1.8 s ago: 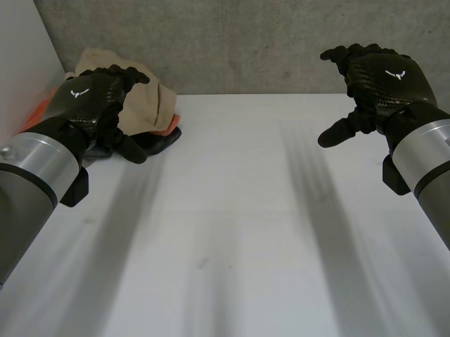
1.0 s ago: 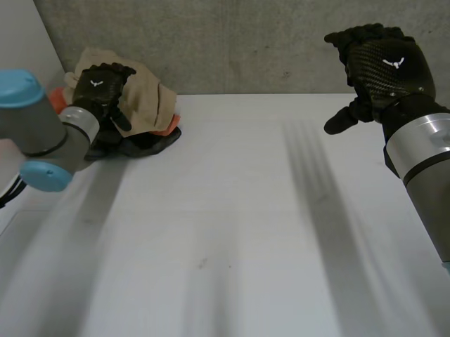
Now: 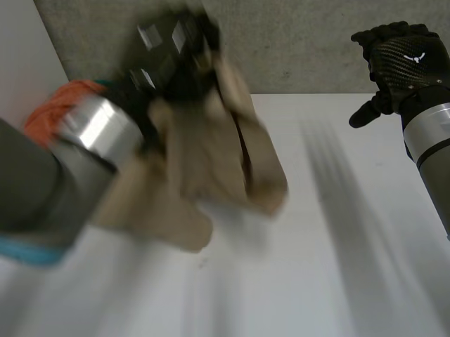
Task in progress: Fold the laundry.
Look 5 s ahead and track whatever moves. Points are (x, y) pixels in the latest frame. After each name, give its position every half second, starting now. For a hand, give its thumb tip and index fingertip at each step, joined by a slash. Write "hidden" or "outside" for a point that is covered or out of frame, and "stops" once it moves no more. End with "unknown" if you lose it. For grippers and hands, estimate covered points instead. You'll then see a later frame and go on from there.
khaki shorts: (197, 165) (207, 221) (207, 221) (219, 205) (227, 216) (229, 228) (229, 214) (229, 189) (229, 165) (229, 74) (323, 232)
orange towel: (88, 118) (86, 123) (86, 123) (88, 124) (94, 127) (97, 128) stops
left robot hand: (204, 84)/(214, 46) (136, 201)/(155, 123) (153, 199)/(166, 158) (261, 157)/(275, 125) (238, 163)/(257, 102) (144, 207)/(160, 138) (117, 200)/(127, 147) (119, 158)/(126, 119) (121, 116)/(125, 91) outside (145, 190)/(156, 132)
right robot hand: (352, 124)/(352, 38) (309, 210)/(276, 143) (307, 230)/(276, 165) (360, 187)/(343, 117) (362, 185)/(336, 115) (300, 210)/(263, 148) (273, 184)/(242, 136) (279, 131)/(257, 96) (285, 77)/(273, 56) outside (320, 107)/(304, 91)

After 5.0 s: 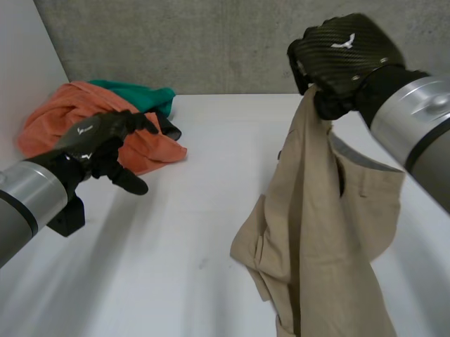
khaki shorts: (323, 232) (291, 243) (289, 237) (241, 128) (209, 116) (235, 156) (245, 182) (246, 187) (246, 188) (271, 233) (272, 197)
left robot hand: (145, 190)/(156, 132) (192, 248)/(204, 195) (243, 272)/(248, 230) (104, 63)/(110, 50) outside (156, 76)/(157, 60) (157, 122)/(166, 67) (167, 185)/(177, 141) (178, 250)/(186, 231) (169, 312)/(182, 297) (176, 173)/(184, 152)
right robot hand: (320, 107)/(304, 91) (251, 123)/(241, 103) (268, 111)/(259, 88) (373, 31)/(363, 20) (411, 7)/(401, 1) (346, 67)/(341, 48) (339, 128)/(321, 75) (344, 167)/(325, 122) (347, 200)/(331, 176) (384, 259)/(358, 239) (350, 178)/(336, 158)

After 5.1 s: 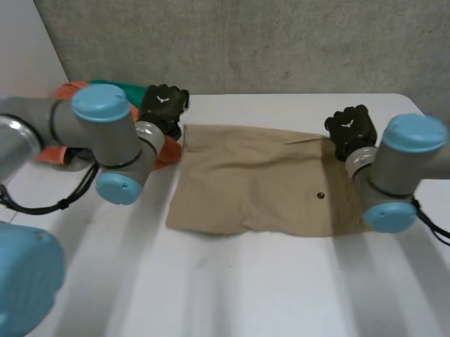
khaki shorts: (271, 184) (276, 191) (290, 197) (277, 203) (267, 209) (267, 209) (267, 209) (291, 188) (381, 133) (406, 142) (406, 143)
left robot hand: (179, 135)/(185, 112) (188, 169)/(207, 103) (184, 202)/(206, 134) (211, 187)/(233, 118) (234, 181)/(262, 110) (242, 214)/(295, 131) (251, 246)/(328, 152) (255, 240)/(330, 140) (262, 204)/(324, 92) (252, 200)/(309, 98) (159, 163)/(184, 109)
right robot hand: (339, 154)/(329, 133) (356, 194)/(335, 138) (399, 197)/(388, 172) (348, 190)/(333, 145) (306, 189)/(289, 127) (302, 212)/(288, 150) (298, 235)/(286, 172) (322, 200)/(318, 177) (411, 132)/(415, 118) (434, 158)/(433, 142) (374, 192)/(357, 147)

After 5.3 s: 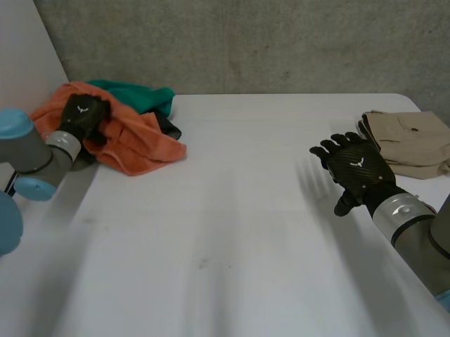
orange towel: (98, 128) (164, 177) (214, 218) (214, 223) (226, 213) (238, 176) (196, 105) (202, 159) (177, 154) (243, 161) (247, 90)
left robot hand: (104, 141)/(109, 116) (179, 183)/(189, 146) (204, 198)/(222, 138) (151, 171)/(172, 100) (161, 165)/(176, 115) (163, 108)/(168, 93) (113, 33)/(120, 24) (147, 123)/(153, 105) (137, 62)/(135, 41) (108, 124)/(109, 102) outside
right robot hand: (338, 212)/(311, 150) (355, 196)/(336, 130) (348, 211)/(335, 141) (316, 246)/(305, 190) (311, 211)/(300, 180) (331, 122)/(317, 95) (338, 48)/(335, 27) (292, 190)/(277, 141) (259, 194)/(258, 172) (399, 79)/(388, 60) outside

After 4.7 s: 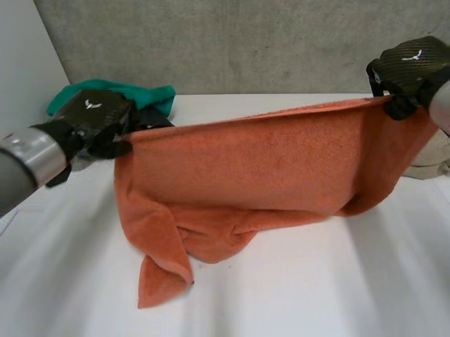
orange towel: (253, 183) (243, 28) (232, 166) (232, 170) (232, 174) (232, 176) (231, 176) (230, 181) (228, 194) (231, 206) (255, 210)
left robot hand: (129, 147)/(131, 130) outside (150, 216)/(159, 197) (151, 212)/(168, 191) (153, 207)/(176, 185) (144, 202)/(169, 180) (128, 197)/(151, 176) (115, 194)/(136, 174) (106, 193)/(123, 173) (100, 193)/(114, 169) (102, 195)/(120, 155)
right robot hand: (388, 107)/(378, 95) outside (361, 176)/(352, 160) (362, 186)/(352, 170) (363, 196)/(353, 180) (367, 200)/(356, 184) (372, 199)/(362, 183) (372, 192)/(362, 176) (365, 175)/(354, 158) (363, 161)/(352, 143) (382, 161)/(371, 141)

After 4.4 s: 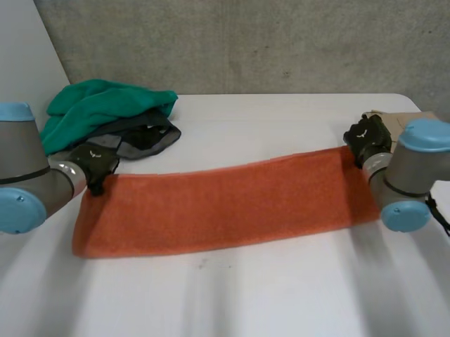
orange towel: (226, 205) (251, 210) (275, 214) (287, 218) (254, 221) (252, 220) (233, 223) (219, 226) stops
left robot hand: (100, 192)/(112, 172) (102, 195)/(119, 158) (104, 197)/(125, 144) (111, 201)/(137, 135) (141, 209)/(174, 142) (191, 264)/(233, 204) (188, 240)/(219, 174) (184, 227)/(205, 159) (180, 253)/(201, 191) (198, 253)/(246, 183) (217, 253)/(290, 174)
right robot hand: (359, 161)/(348, 144) (378, 161)/(367, 141) (398, 161)/(387, 139) (393, 166)/(379, 134) (289, 189)/(261, 121) (335, 253)/(321, 213) (286, 234)/(271, 180) (251, 222)/(234, 159) (268, 237)/(246, 181) (249, 250)/(230, 199) (231, 263)/(214, 218)

